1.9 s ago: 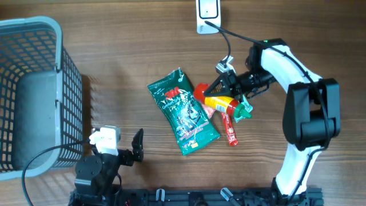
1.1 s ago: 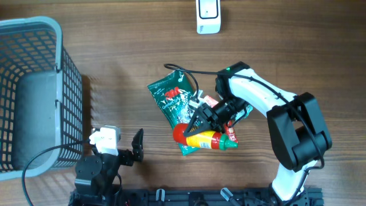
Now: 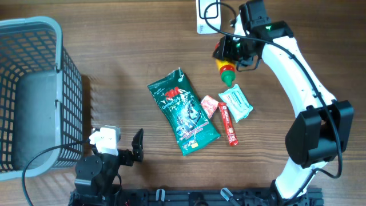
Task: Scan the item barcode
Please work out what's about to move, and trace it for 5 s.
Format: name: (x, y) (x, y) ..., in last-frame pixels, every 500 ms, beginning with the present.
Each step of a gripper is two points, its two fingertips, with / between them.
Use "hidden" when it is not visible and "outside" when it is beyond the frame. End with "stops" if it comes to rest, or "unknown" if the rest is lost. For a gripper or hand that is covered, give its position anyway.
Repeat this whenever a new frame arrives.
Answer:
red sauce bottle with green cap: (225, 64) (222, 20) (210, 11) (260, 20) (324, 46) (332, 66) (333, 69) stops
robot's right gripper: (217, 53)/(229, 57) (219, 3)/(231, 8) outside outside/(295, 7) (328, 38)/(335, 48) (342, 44)/(352, 66) (290, 18)/(311, 45) (284, 45)/(313, 71) (264, 100)/(287, 122) (257, 92)/(278, 115) (240, 105)/(250, 123)

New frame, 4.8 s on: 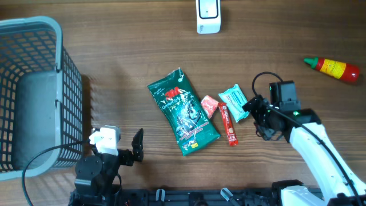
light teal wipes packet: (236, 102) (232, 100) (229, 106) (233, 111) hidden hidden (243, 106) (243, 110) (192, 110) (190, 108) (188, 106)
red Nescafe stick sachet: (228, 124) (227, 124) (227, 130) (228, 136) stops
small pink packet: (209, 106) (209, 106) (207, 110) (205, 114) (205, 114) (205, 114) (205, 114) (205, 114) (197, 120) stops
green 3M gloves pack: (183, 112) (183, 112) (180, 113) (177, 114) (177, 114) (177, 114) (177, 114) (177, 114) (164, 116) stops
robot's right gripper: (244, 106)/(257, 125) (237, 104)/(242, 114) (231, 116)/(232, 117) (241, 112)/(244, 120) (225, 93)/(252, 96) (225, 115)/(246, 110) (228, 111)/(245, 107) (232, 107)/(233, 107) (191, 102)/(191, 102) (187, 95)/(188, 96) (188, 96)/(188, 97)

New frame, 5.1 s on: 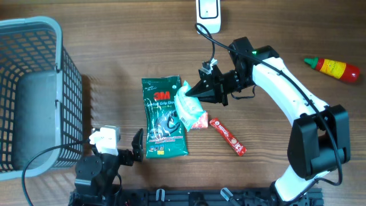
light teal wipes packet: (188, 106) (201, 91) (216, 17) (267, 49) (319, 80) (343, 98) (348, 106) stops
red Nescafe stick sachet: (228, 136) (228, 136) (228, 136) (228, 136) (228, 136) (228, 136) (228, 136) (228, 136) (227, 135) (221, 135) (209, 133)
robot's right gripper: (188, 97)/(188, 97) (202, 83)/(202, 83) (216, 5)/(217, 5) outside (313, 35)/(314, 36) (361, 88)/outside (328, 41)/(354, 71) (217, 116)/(236, 117) (216, 138)/(232, 138) (222, 130)/(222, 130) (193, 126)/(193, 127)

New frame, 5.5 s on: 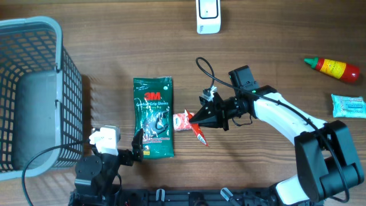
red Nescafe stick sachet: (196, 128) (196, 126) (192, 114) (187, 98) (205, 58) (215, 17) (233, 17) (307, 32) (330, 43) stops
robot's right gripper: (191, 123)/(191, 123) (191, 122)/(191, 122) (189, 117)/(189, 117) (185, 93)/(185, 93) (204, 51)/(205, 51) outside outside (333, 22)/(333, 22) (337, 23)/(346, 47) outside/(295, 17) (176, 60)/(204, 68)

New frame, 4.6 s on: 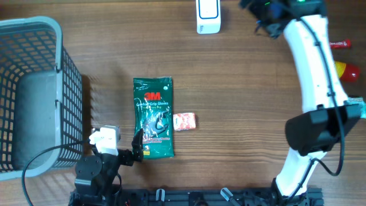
small pink packet: (184, 121) (184, 121) (184, 121) (187, 121) (202, 121) (214, 121) (216, 132) (209, 110) (203, 88) (200, 74) hidden
robot's right gripper: (245, 4)/(267, 25) (175, 76)/(202, 81) (176, 106)/(197, 106) (180, 119)/(197, 116) (202, 117)/(204, 118) (218, 120)/(220, 121) (221, 135)/(222, 137) (219, 133)/(220, 134) (211, 112)/(212, 113) (212, 44)/(214, 44) (224, 4)/(226, 4)

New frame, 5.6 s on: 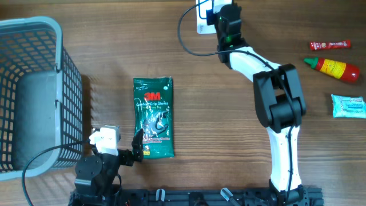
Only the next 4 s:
green 3M gloves pack: (154, 117) (154, 117) (154, 117) (154, 117) (154, 117) (154, 117) (166, 115) (193, 103) (202, 94)
robot's right gripper: outside (354, 21)/(356, 22) outside (304, 15)/(324, 36) (160, 98)/(184, 93) (149, 111)/(171, 104) (169, 110)/(169, 110) (219, 86)/(222, 86) (176, 93)/(202, 90)

